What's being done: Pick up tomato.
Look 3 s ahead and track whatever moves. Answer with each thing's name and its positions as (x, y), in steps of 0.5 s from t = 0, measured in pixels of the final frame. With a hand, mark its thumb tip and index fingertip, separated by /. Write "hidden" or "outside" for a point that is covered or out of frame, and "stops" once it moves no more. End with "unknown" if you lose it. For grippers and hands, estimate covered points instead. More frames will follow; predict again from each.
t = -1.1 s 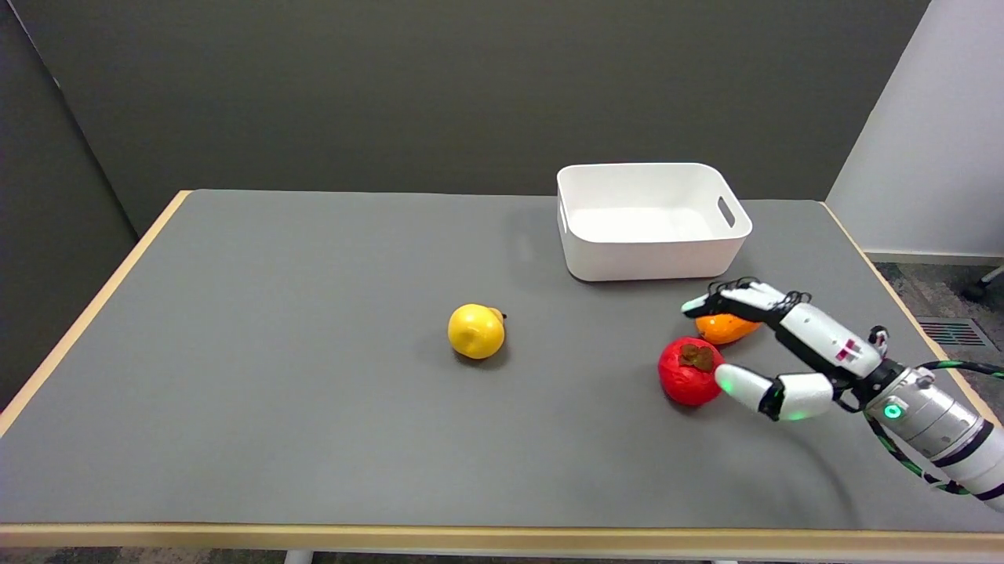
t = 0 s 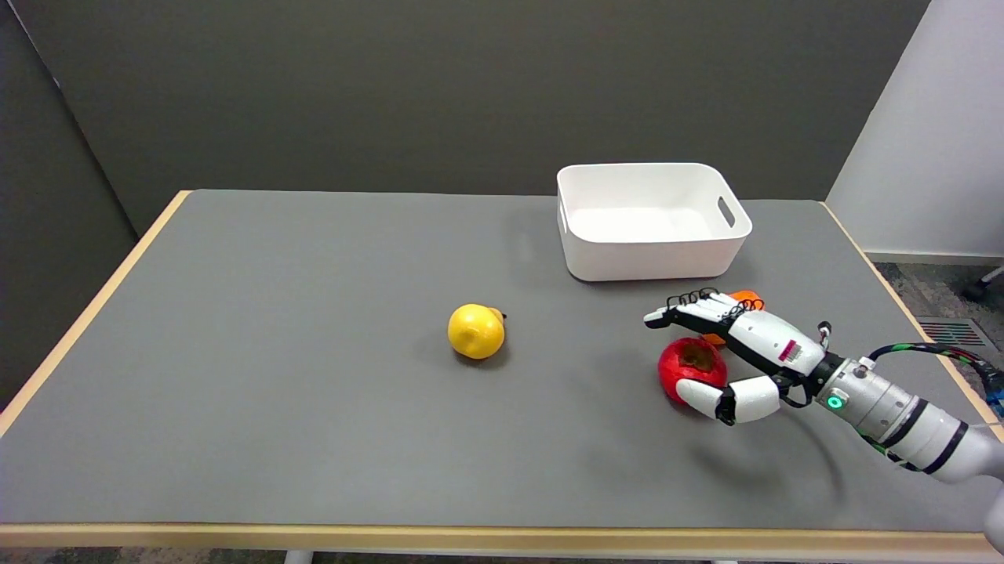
red tomato: (692, 370) (693, 372) (697, 374) (704, 367) (708, 366) (702, 329) (696, 299)
orange carrot: (730, 318) (731, 315) (739, 311) (746, 308) stops
white five-fingered robot hand: (681, 387)/(646, 321) (677, 397)/(645, 336) (687, 393)/(657, 332) (700, 399)/(670, 329) (698, 401)/(680, 329) (687, 369)/(681, 290) (679, 343)/(682, 258)

